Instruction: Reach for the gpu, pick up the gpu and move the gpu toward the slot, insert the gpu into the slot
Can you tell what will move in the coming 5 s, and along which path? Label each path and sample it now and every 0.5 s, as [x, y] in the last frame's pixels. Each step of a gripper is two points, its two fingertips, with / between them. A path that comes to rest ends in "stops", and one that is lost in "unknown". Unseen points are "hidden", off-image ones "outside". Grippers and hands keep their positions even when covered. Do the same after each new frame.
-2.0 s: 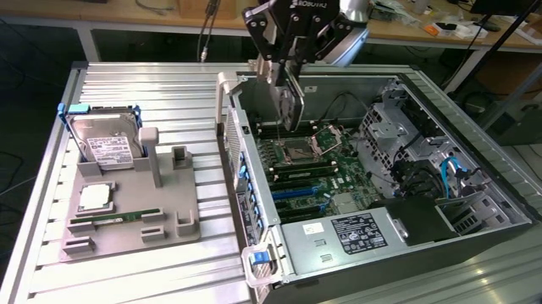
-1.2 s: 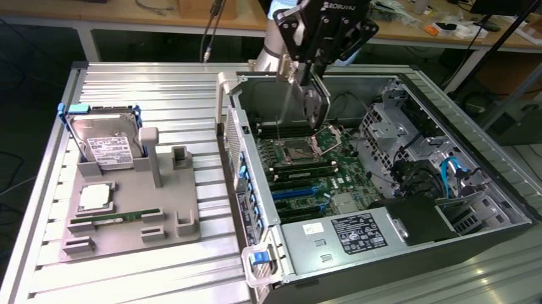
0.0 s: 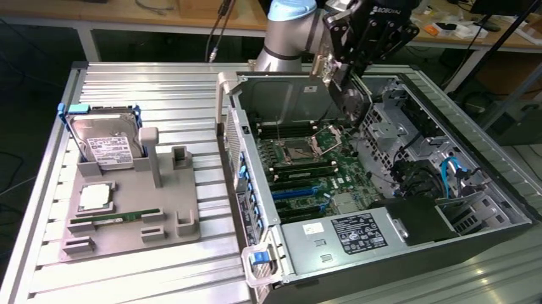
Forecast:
graphics card: [346, 89] [351, 89] [356, 89] [357, 89] [357, 89] [355, 88] [352, 88] [350, 87] [348, 88] [345, 90] [343, 91]
gripper: [351, 78]/[341, 79] [363, 78]/[354, 78] [364, 78]/[354, 78] [364, 78]/[354, 78] [364, 78]/[354, 78] [363, 78]/[353, 79] [361, 79]/[353, 80] [360, 79]/[352, 81] [358, 79]/[351, 82] [357, 79]/[351, 83] [354, 82]/[349, 87]

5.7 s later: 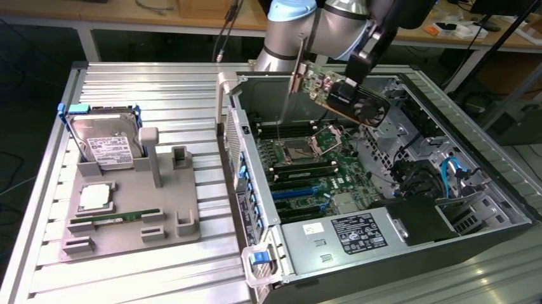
graphics card: [340, 93] [338, 95] [336, 97] [334, 99] [332, 102] [331, 105] [329, 108] [327, 113] [325, 118] [323, 122] [321, 126]
gripper: [351, 86]/[347, 91] [350, 88]/[347, 93] [348, 89]/[346, 95] [347, 90]/[346, 97] [345, 92]/[345, 99] [343, 96]/[344, 103] [341, 99]/[343, 106] [339, 103]/[342, 110] [338, 106]/[341, 113] [332, 110]/[335, 117] [330, 116]/[333, 123]

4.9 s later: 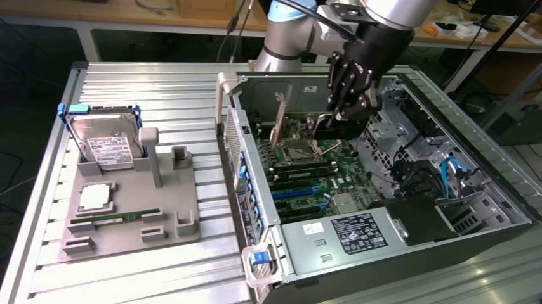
graphics card: [321, 126] [320, 128] [319, 130] [319, 134] [318, 139] [318, 143] [318, 148] [316, 154] [312, 160] [308, 162] [305, 166]
gripper: [331, 115]/[334, 122] [329, 118]/[332, 125] [328, 120]/[332, 127] [327, 123]/[331, 131] [326, 127]/[329, 134] [326, 132]/[329, 140] [328, 138]/[332, 145] [330, 145]/[334, 153] [325, 149]/[328, 157] [319, 153]/[322, 160] [316, 156]/[319, 164]

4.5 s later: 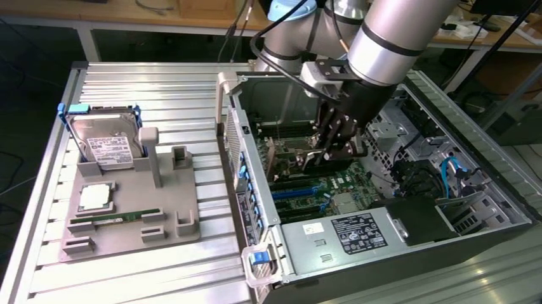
graphics card: [308, 162] [305, 166] [302, 169] [301, 172] [299, 175] [298, 177] stops
gripper: [319, 153]/[322, 160] [316, 156]/[319, 164] [314, 160]/[317, 168] [311, 163]/[314, 171] [305, 166]/[308, 174] [304, 167]/[307, 174] [305, 167]/[308, 174] [308, 166]/[311, 174] [308, 167]/[311, 175] [307, 169]/[310, 177] [307, 171]/[310, 179]

